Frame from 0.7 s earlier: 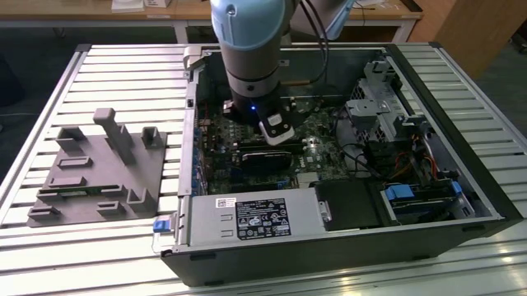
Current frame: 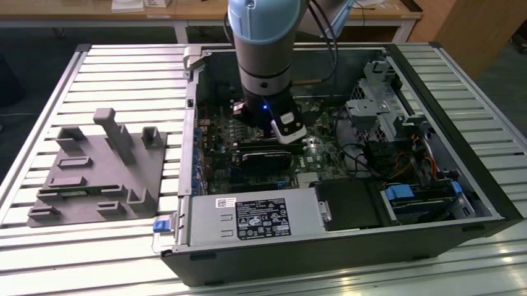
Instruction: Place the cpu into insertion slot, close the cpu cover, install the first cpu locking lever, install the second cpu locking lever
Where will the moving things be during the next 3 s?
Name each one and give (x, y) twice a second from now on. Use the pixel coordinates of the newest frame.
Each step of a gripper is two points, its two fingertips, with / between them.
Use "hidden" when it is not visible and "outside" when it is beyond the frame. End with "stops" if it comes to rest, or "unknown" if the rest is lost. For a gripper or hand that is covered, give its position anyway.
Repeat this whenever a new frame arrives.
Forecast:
gripper: (268, 137)/(268, 137) (271, 136)/(271, 136) (272, 133)/(272, 133) (273, 130)/(273, 130) (274, 127)/(274, 127) stops

